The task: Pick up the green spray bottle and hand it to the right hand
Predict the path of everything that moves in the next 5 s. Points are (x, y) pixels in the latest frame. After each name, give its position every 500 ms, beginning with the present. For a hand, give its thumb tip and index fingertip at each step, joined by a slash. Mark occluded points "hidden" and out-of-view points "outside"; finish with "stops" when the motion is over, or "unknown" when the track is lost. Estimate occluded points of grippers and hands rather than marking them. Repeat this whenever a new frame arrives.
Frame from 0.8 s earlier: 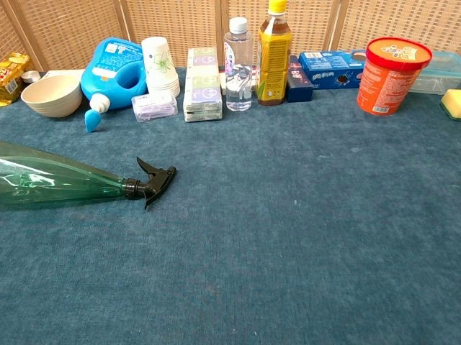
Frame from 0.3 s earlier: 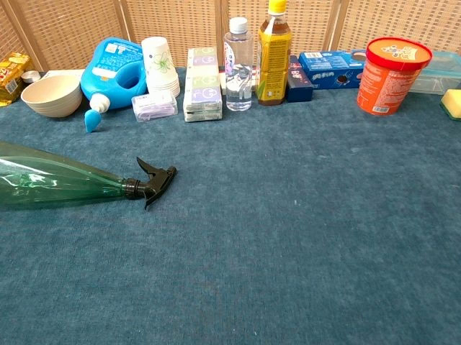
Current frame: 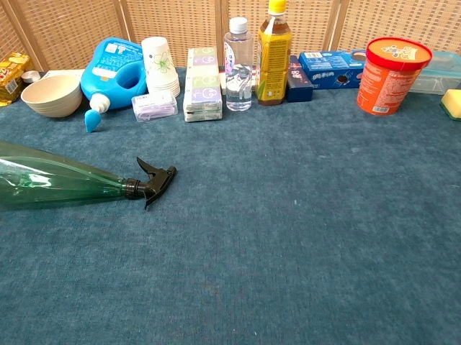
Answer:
green spray bottle: (59, 178) (62, 178) (61, 178) (63, 158) (11, 62) (63, 35) (170, 38) (275, 43) (317, 46) (327, 51) (332, 55)
left five-fingered robot hand: outside outside (4, 209)/(43, 149) (12, 193)/(43, 135) (2, 119)/(22, 58) (75, 93)/(96, 21) (177, 95)/(198, 26) (276, 101)/(286, 34) (320, 102)/(324, 40) (331, 110)/(333, 50) (339, 114)/(340, 55)

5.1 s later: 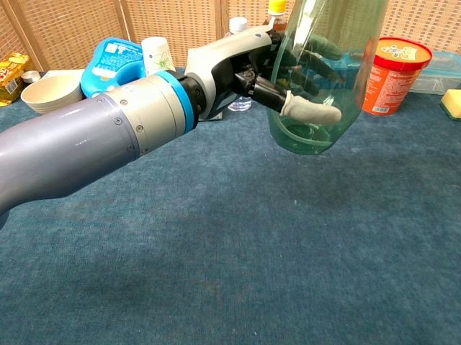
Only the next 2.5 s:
green spray bottle: (333, 56) (333, 56) (326, 55) (305, 47) (367, 58) (356, 59)
left five-fingered robot hand: (340, 115)/(341, 55) (339, 115)/(340, 55) (329, 111)/(332, 50) (297, 102)/(291, 14) (216, 124)/(224, 45) (126, 111)/(142, 22)

